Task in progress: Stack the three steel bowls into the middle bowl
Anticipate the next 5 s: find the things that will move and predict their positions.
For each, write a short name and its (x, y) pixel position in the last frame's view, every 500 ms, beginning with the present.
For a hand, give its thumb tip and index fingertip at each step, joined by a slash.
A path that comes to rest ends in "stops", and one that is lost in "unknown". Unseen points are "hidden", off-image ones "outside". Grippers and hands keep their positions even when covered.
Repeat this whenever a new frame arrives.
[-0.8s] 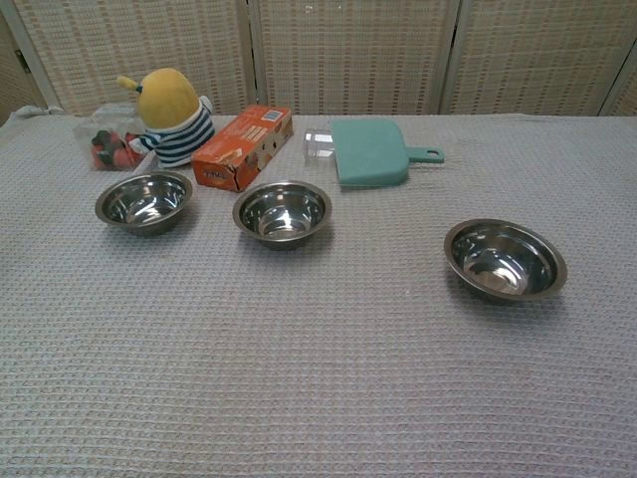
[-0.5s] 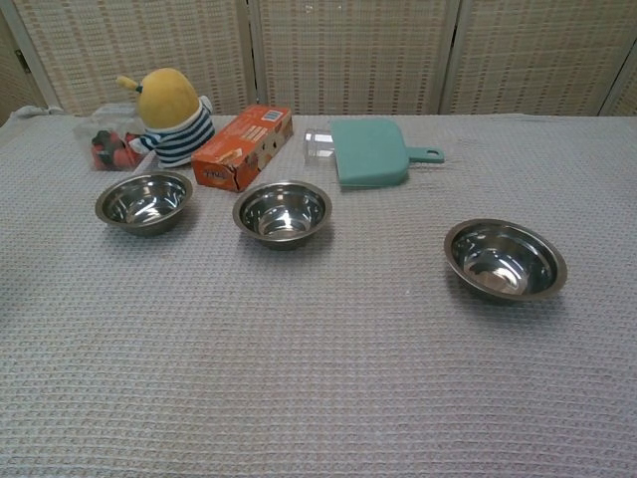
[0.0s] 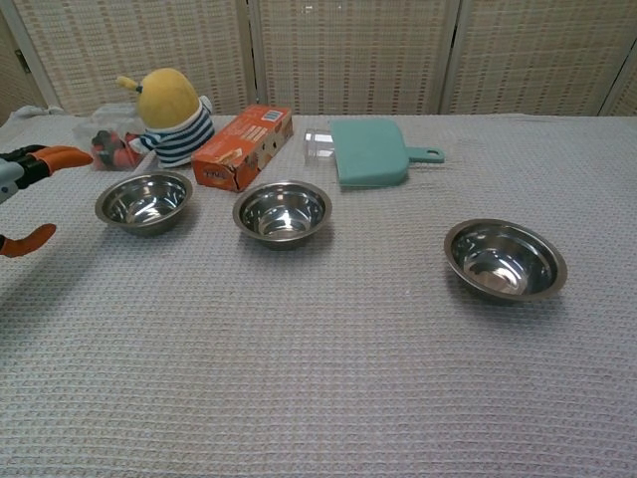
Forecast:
steel bowl: (145, 203) (143, 204) (151, 203) (194, 189) (260, 174) (286, 204) (284, 216) stops
steel bowl: (505, 261) (505, 261) (505, 261) (505, 261) (505, 261) (505, 261) (505, 261) (505, 261) (505, 261) (440, 196) (332, 187)
left robot hand: (54, 227)/(91, 159) (99, 234)/(119, 201) (131, 229)/(139, 219) (167, 198)/(173, 191) (231, 177)/(238, 168) (252, 219)/(284, 165) (225, 244)/(267, 174) (15, 238)/(57, 151) outside outside outside
right robot hand: outside outside outside outside outside outside outside (633, 308)/(566, 192) (515, 311)/(506, 290) (444, 244)/(451, 231) (337, 231)/(344, 220)

